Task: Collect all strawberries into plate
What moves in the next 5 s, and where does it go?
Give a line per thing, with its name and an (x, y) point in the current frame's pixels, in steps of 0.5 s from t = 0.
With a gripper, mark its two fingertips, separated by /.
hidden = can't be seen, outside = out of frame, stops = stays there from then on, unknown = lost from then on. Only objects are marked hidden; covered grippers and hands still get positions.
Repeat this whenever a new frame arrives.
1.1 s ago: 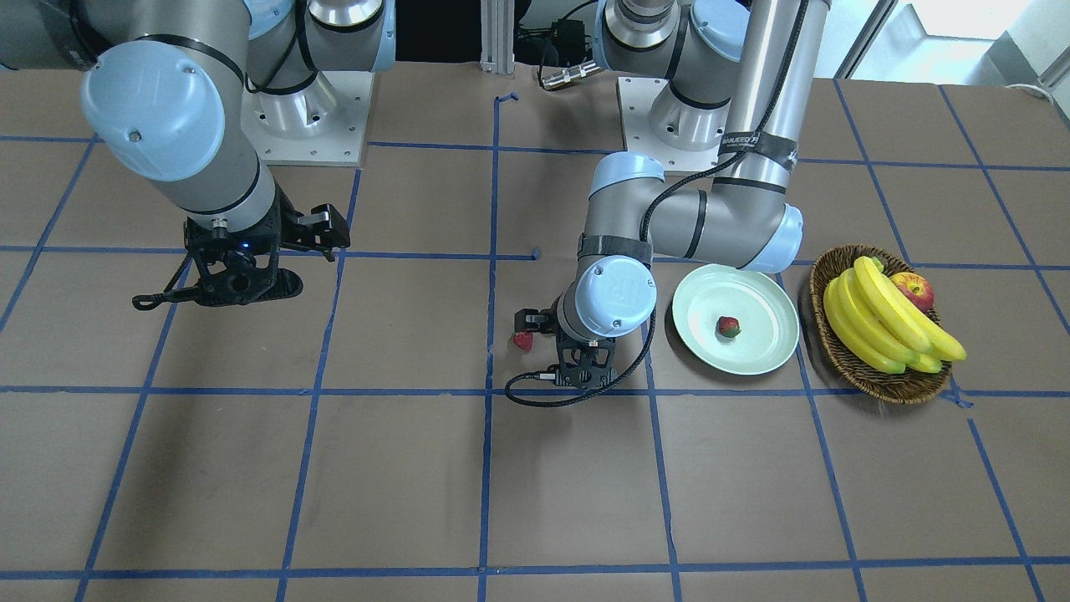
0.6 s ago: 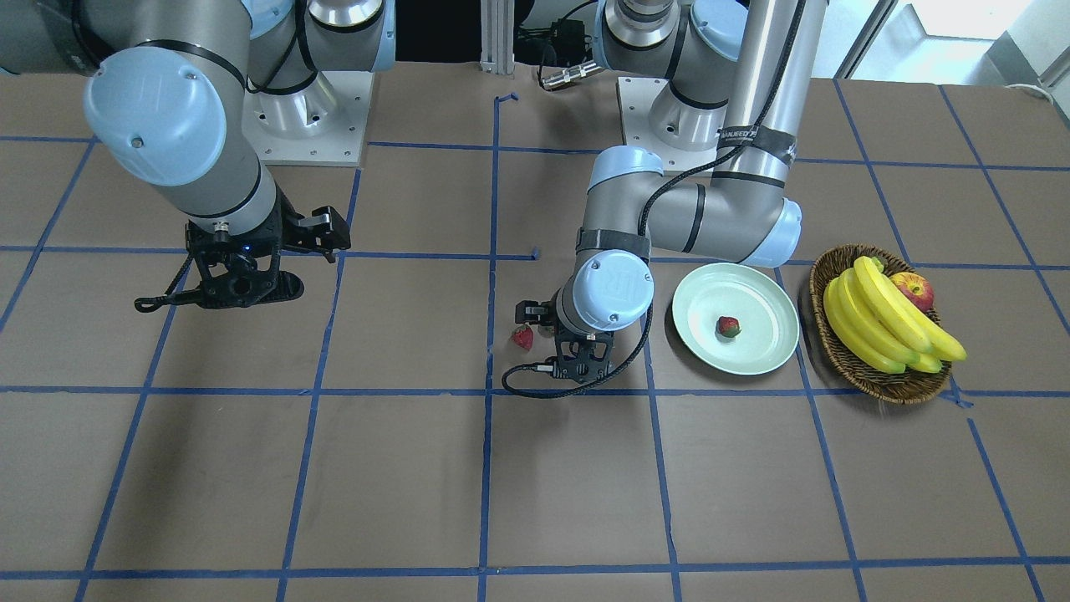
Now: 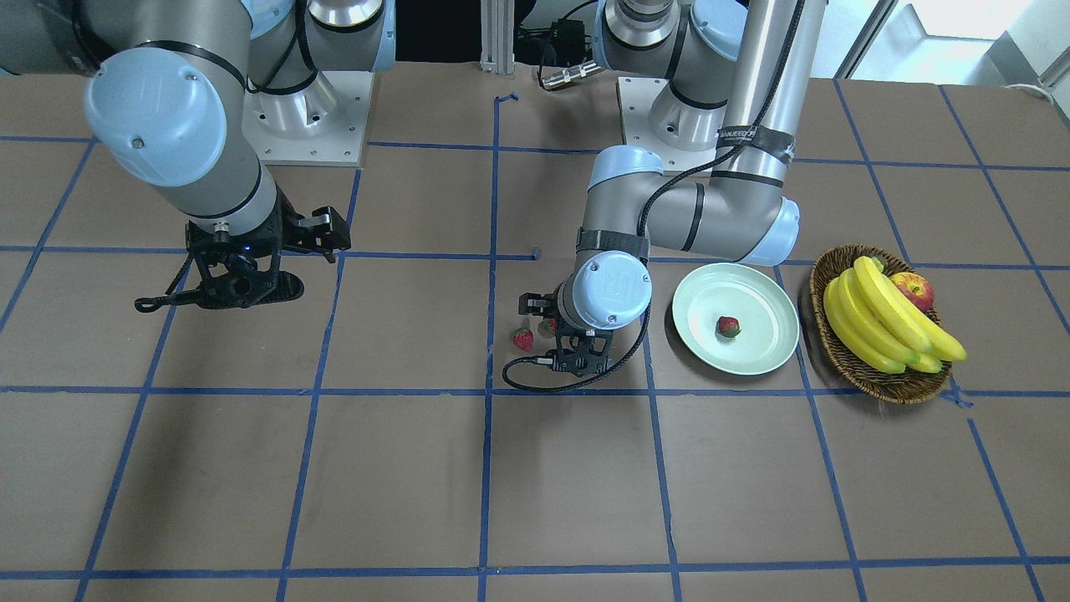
red strawberry: (550, 328) hidden hidden hidden hidden hidden hidden hidden (771, 324) stops
robot's left gripper: (587, 312)/(535, 310) (585, 315)/(534, 313) (578, 317)/(540, 314) (573, 320)/(550, 318) (629, 315)/(604, 313) (718, 301)/(693, 298) (727, 295)/(699, 291) (741, 310)/(681, 304) (678, 332)/(618, 334) (605, 331)/(547, 338) (561, 329)/(505, 338)
robot's right gripper: (329, 258)/(253, 268) (329, 258)/(253, 268) (329, 258)/(253, 268) (329, 258)/(253, 268) (330, 258)/(253, 268) (330, 258)/(253, 268) (331, 260)/(255, 270) (330, 261)/(255, 271) (321, 265)/(244, 274) (301, 267)/(222, 274) (293, 268)/(214, 273)

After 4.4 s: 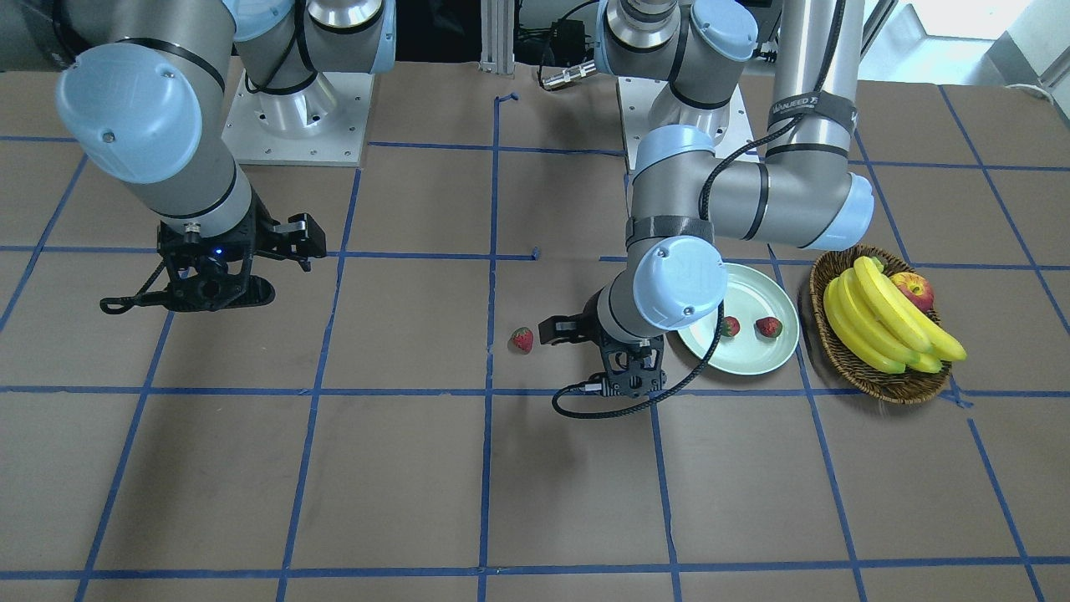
red strawberry: (523, 339) hidden hidden hidden hidden hidden hidden hidden hidden (706, 341) (706, 341)
robot's left gripper: (614, 332)/(556, 338) (566, 329)/(510, 337) (546, 330)/(495, 340) (535, 332)/(502, 339) (536, 334)/(517, 337) (615, 328)/(595, 329) (714, 311)/(693, 310) (725, 302)/(704, 300) (754, 317)/(694, 314) (767, 344)/(700, 344) (744, 337)/(668, 338)
robot's right gripper: (305, 267)/(226, 274) (293, 268)/(214, 273) (294, 268)/(215, 274) (294, 269)/(216, 275) (294, 270)/(215, 275) (293, 270)/(215, 276) (293, 270)/(215, 275) (293, 270)/(214, 275) (290, 270)/(210, 275) (281, 268)/(199, 269) (275, 235)/(189, 230)

